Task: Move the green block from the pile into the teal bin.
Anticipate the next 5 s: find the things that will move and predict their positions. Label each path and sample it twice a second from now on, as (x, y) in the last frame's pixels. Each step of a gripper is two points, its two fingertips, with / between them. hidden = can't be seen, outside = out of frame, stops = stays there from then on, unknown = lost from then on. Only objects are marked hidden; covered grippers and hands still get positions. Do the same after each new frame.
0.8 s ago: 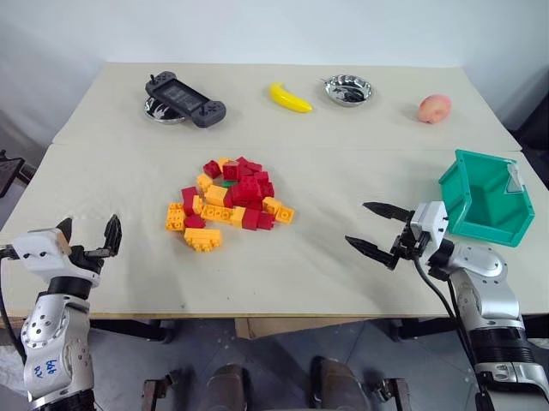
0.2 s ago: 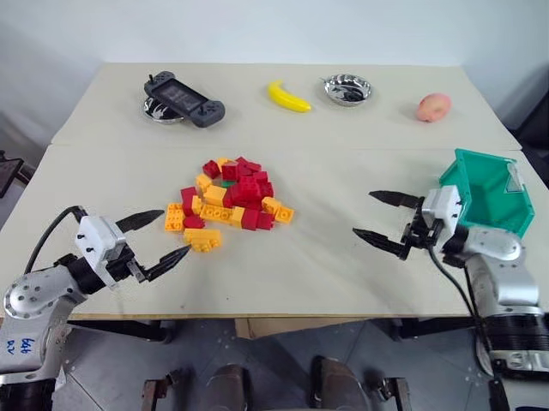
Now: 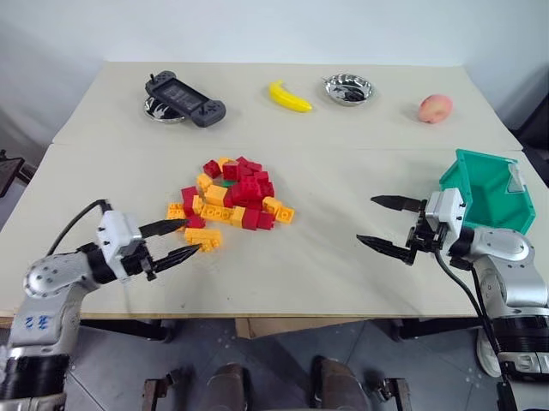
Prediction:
green block: (229, 183) (231, 182) (227, 164) (218, 166) stops
large yellow block: (216, 195) hidden (222, 178) (215, 180) (217, 180) (219, 179) (218, 180) stops
small yellow block: (205, 182) hidden hidden (183, 176) (187, 175) stops
small yellow block: (223, 164) (226, 164) (208, 148) (199, 150) (201, 150) hidden hidden hidden hidden hidden hidden
red block: (212, 170) hidden hidden (197, 167) (202, 166) hidden hidden hidden hidden hidden hidden
red block: (231, 171) (232, 171) (228, 152) stops
large red block: (248, 187) (250, 184) (250, 136) (240, 137) stops
red block: (243, 164) (244, 163) (238, 128) (229, 130) stops
red block: (244, 173) (246, 172) (244, 154) stops
red block: (255, 169) (256, 168) (262, 152) stops
red block: (261, 178) (263, 178) (256, 174) stops
left gripper: (189, 221)/(202, 244) (253, 187)/(256, 190) (223, 151)/(226, 154) (204, 176)/(207, 180) (142, 195)/(162, 204) (133, 192)/(160, 204) (180, 178)/(199, 188) (226, 165)/(238, 172) (234, 160)/(241, 168) (236, 157)/(241, 163) (240, 160)/(246, 167)
right gripper: (370, 199)/(356, 235) (367, 202)/(350, 239) (369, 200)/(347, 235) (363, 202)/(342, 237) (356, 202)/(336, 237) (354, 202)/(335, 236) (357, 201)/(336, 234) (360, 200)/(338, 233) (360, 198)/(337, 231) (358, 197)/(335, 230) (355, 198)/(333, 230)

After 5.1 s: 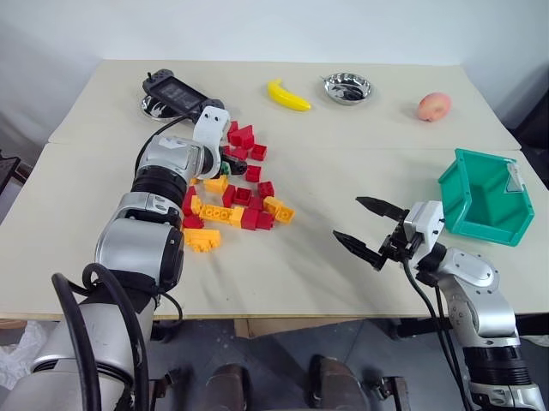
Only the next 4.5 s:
green block: (222, 168) (225, 171) (227, 173) (266, 171) (317, 210) (332, 225) (347, 239) (378, 235) (425, 223) (472, 210)
red block: (254, 174) (255, 174) (257, 174) (264, 174) hidden hidden (265, 175) (264, 175) stops
left gripper: (240, 161)/(247, 169) (240, 164)/(248, 172) (240, 165)/(242, 176) (277, 161)/(279, 181) (314, 201)/(313, 230) (285, 219)/(286, 256) (257, 237)/(258, 282) (267, 230)/(272, 274) (287, 212)/(298, 254) (307, 194)/(323, 233)
right gripper: (355, 198)/(333, 230) (356, 196)/(333, 229) (356, 195)/(333, 228) (379, 201)/(353, 233) (401, 214)/(374, 245) (380, 221)/(360, 255) (358, 228)/(346, 264) (376, 218)/(369, 245) (426, 202)/(420, 218) (476, 187)/(472, 191)

